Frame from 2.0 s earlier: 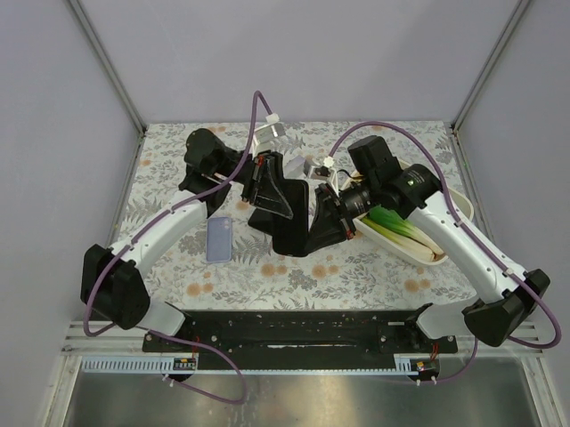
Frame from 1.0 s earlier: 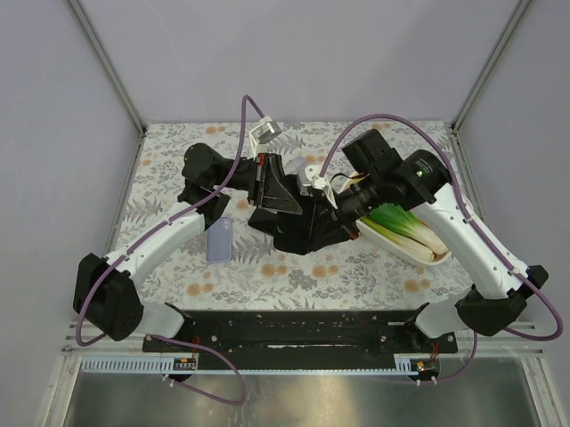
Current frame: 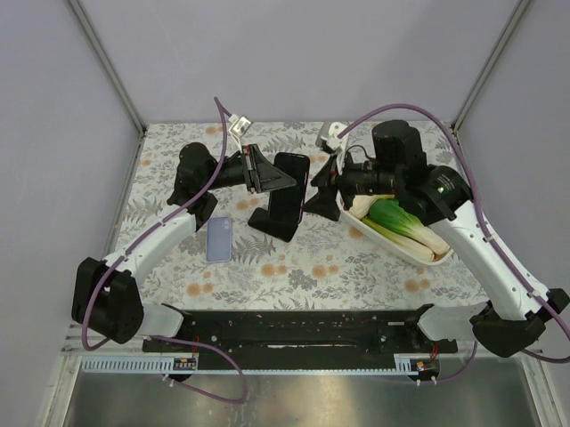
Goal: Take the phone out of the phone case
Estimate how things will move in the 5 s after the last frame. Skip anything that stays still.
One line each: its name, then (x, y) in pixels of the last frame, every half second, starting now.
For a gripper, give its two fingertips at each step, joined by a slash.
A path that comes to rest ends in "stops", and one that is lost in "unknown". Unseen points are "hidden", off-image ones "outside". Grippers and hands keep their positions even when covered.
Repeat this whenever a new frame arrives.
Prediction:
black phone in black case: (288, 189) (288, 195) (289, 198) (290, 200) (298, 200) (302, 198) (303, 198) (303, 202) (307, 214) (313, 223) (310, 214)
left gripper: (297, 182)/(292, 186) (296, 189)/(291, 192) (298, 195)/(293, 197) (299, 199)/(294, 200) (286, 220)/(287, 203) (281, 230)/(284, 216) (288, 230)/(288, 220) (286, 236)/(287, 226) (290, 251)/(294, 235) (292, 268)/(298, 246) (296, 259)/(297, 239)
right gripper: (303, 208)/(311, 183) (299, 182)/(314, 164) (290, 183)/(297, 176) (290, 184)/(295, 182) (298, 185)/(302, 185) (301, 184)/(305, 185) (302, 184)/(306, 185) (302, 188)/(306, 188) (306, 198)/(310, 198) (308, 206)/(313, 205) (307, 200)/(312, 199)

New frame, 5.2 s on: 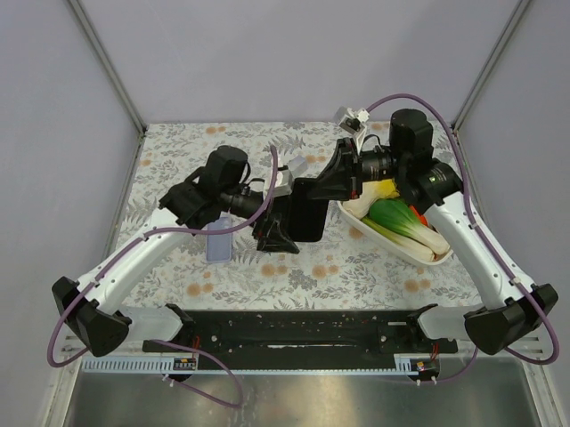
black phone in black case: (307, 209) (308, 214) (312, 223) (317, 232) (324, 243) (326, 246) (310, 222) (309, 220) (309, 220) (310, 221) (310, 225)
left gripper: (298, 252)/(296, 233) (296, 245)/(295, 237) (298, 255)/(298, 247) (300, 265)/(302, 257) (306, 270)/(309, 262) (307, 266)/(312, 256) (288, 246)/(295, 229) (305, 212)/(305, 193) (302, 223)/(302, 209) (298, 234)/(298, 225) (297, 241)/(298, 234)
right gripper: (306, 196)/(311, 195) (306, 203)/(311, 201) (309, 212)/(313, 210) (314, 222)/(318, 218) (321, 229)/(324, 225) (320, 228)/(324, 225) (307, 208)/(312, 206) (307, 206)/(312, 204) (307, 207)/(311, 205) (306, 208)/(311, 206) (306, 214)/(310, 212)

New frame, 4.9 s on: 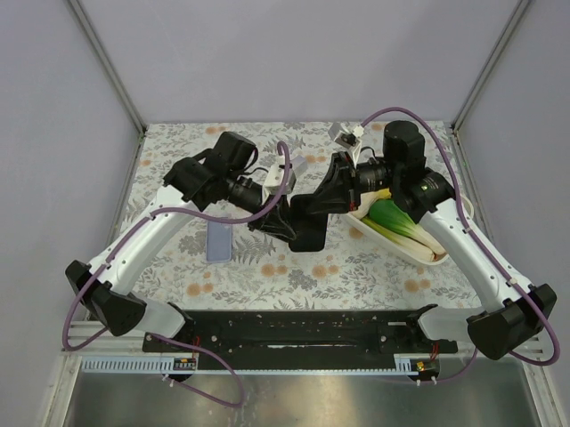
black phone in black case: (308, 222) (317, 238) (318, 234) (317, 222) (316, 218) (313, 221) (312, 221) (314, 218) (314, 216) (313, 215) (307, 214)
left gripper: (296, 238)/(297, 230) (303, 255)/(305, 247) (304, 251)/(306, 243) (303, 237)/(305, 230) (301, 237)/(303, 227) (295, 229)/(293, 207) (294, 219)/(287, 188) (311, 211)/(309, 198) (311, 214)/(308, 207) (311, 212)/(307, 206) (304, 212)/(301, 207)
right gripper: (305, 211)/(309, 209) (310, 227)/(314, 223) (310, 222)/(315, 219) (309, 207)/(313, 205) (307, 202)/(312, 201) (304, 204)/(309, 202) (303, 206)/(308, 204) (305, 203)/(311, 202) (304, 200)/(309, 199) (305, 203)/(308, 197) (305, 198)/(312, 182)

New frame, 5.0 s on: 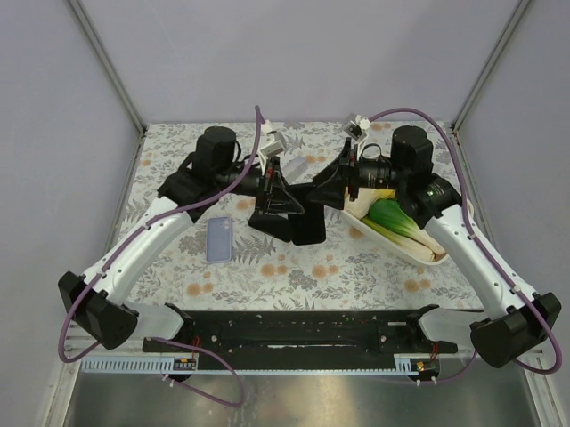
black phone in black case: (306, 213) (299, 208) (291, 203) (287, 200) (288, 205) (297, 211) (298, 204) (291, 204) (289, 208) (289, 202) (289, 201)
left gripper: (304, 212)/(300, 207) (296, 207)/(292, 203) (288, 202)/(284, 199) (284, 198)/(280, 197) (286, 202)/(282, 201) (295, 205)/(290, 204) (298, 194)/(294, 195) (291, 195)/(287, 196) (288, 201)/(284, 201) (288, 196)/(284, 197) (288, 195)/(283, 196)
right gripper: (305, 197)/(313, 181) (304, 210)/(309, 194) (303, 223)/(306, 208) (302, 232)/(303, 221) (303, 236)/(303, 230) (313, 246)/(312, 239) (310, 250)/(313, 246) (311, 225)/(315, 203) (304, 234)/(305, 212) (301, 237)/(300, 221) (297, 234)/(298, 227)

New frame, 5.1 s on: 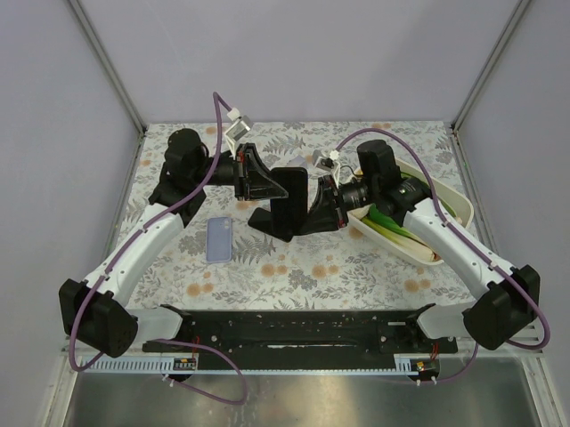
black phone in black case: (289, 201) (291, 205) (295, 209) (298, 213) (301, 216) (304, 220) (305, 226) (306, 230) (308, 234) (309, 237) (306, 233)
left gripper: (288, 195)/(283, 196) (291, 198)/(287, 198) (295, 200)/(291, 200) (299, 203)/(295, 203) (300, 207)/(296, 207) (302, 212)/(298, 210) (300, 219)/(298, 215) (298, 224)/(299, 219) (300, 229)/(301, 224) (303, 231)/(303, 226) (305, 225)/(302, 222)
right gripper: (297, 234)/(297, 228) (300, 238)/(300, 233) (303, 244)/(303, 238) (307, 249)/(306, 243) (310, 253)/(309, 246) (314, 258)/(312, 251) (316, 263)/(314, 256) (317, 268)/(316, 261) (322, 272)/(319, 265) (324, 274)/(322, 267) (306, 263)/(318, 266)

